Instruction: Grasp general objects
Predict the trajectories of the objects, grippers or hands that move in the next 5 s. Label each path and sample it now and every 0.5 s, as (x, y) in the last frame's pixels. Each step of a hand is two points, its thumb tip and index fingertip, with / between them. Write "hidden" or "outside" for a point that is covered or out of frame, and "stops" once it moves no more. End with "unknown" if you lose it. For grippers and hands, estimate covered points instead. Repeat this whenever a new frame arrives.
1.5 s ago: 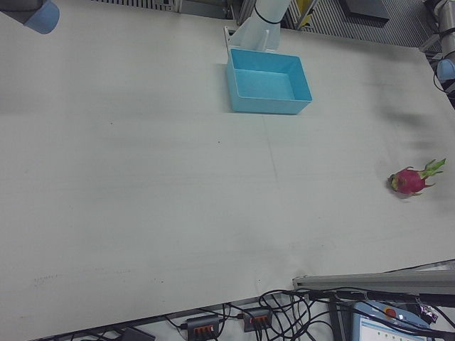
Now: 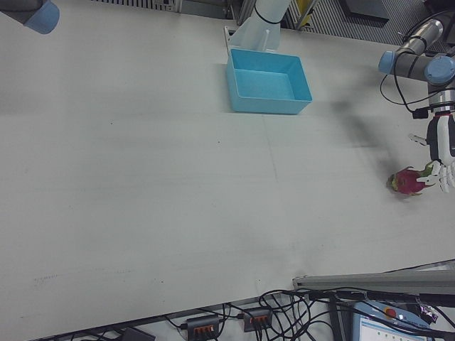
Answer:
pink dragon fruit: (412, 180) (412, 180) (412, 180) (412, 180) (412, 180) (412, 180) (414, 178) (417, 175) (417, 170) (414, 161) (389, 133)
five-fingered robot hand: (409, 135)/(417, 180) (403, 142)/(411, 187) (400, 149)/(408, 194) (399, 152)/(407, 195) (399, 154)/(407, 194) (399, 155)/(407, 192) (402, 155)/(410, 187) (406, 154)/(415, 179) (410, 150)/(417, 169) (413, 143)/(416, 155) (393, 115)/(392, 124)

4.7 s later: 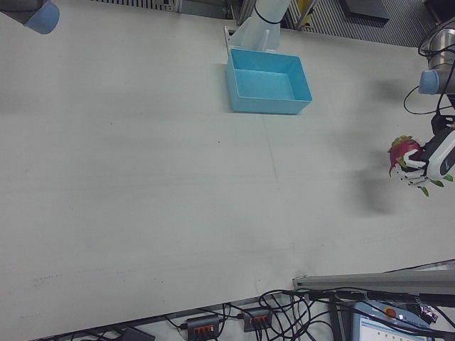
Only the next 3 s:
pink dragon fruit: (412, 158) (377, 120) (341, 81) (306, 43) (298, 39) (289, 56) (279, 77)
five-fingered robot hand: (414, 140)/(416, 151) (381, 102)/(379, 109) (348, 64)/(342, 68) (314, 26)/(306, 26) (308, 22)/(298, 24) (305, 35)/(295, 47) (302, 51)/(292, 76)

